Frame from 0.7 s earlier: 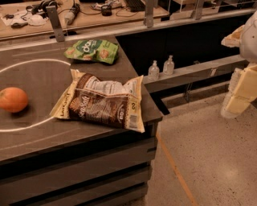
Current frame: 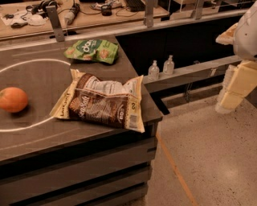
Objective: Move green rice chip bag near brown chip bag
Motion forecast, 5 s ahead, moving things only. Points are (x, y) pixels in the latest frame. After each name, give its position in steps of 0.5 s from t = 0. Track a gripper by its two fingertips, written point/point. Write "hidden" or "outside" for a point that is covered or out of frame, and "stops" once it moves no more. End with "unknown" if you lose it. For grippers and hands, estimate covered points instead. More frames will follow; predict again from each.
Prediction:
robot gripper: (220, 111)/(217, 40) (194, 92)/(194, 29) (167, 72)/(170, 18) (147, 65)/(152, 20) (128, 59)/(134, 21) (113, 54)/(121, 23) (107, 54)/(115, 25) (102, 54)/(110, 27) (100, 57)/(108, 31) (100, 60)/(107, 36) (98, 62)/(105, 39)

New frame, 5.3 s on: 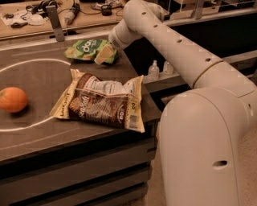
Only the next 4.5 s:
green rice chip bag: (92, 51) (91, 51) (91, 51) (91, 50) (92, 50) (92, 54) (93, 60) (95, 66) (98, 69) (98, 69)
robot gripper: (97, 63)/(104, 41) (97, 61)/(101, 49) (97, 60)/(100, 50) (98, 57)/(100, 48) (99, 54)/(101, 46) (100, 57)/(101, 48) (101, 60)/(102, 51) (102, 64)/(104, 55) (105, 72)/(112, 36) (113, 72)/(120, 31)

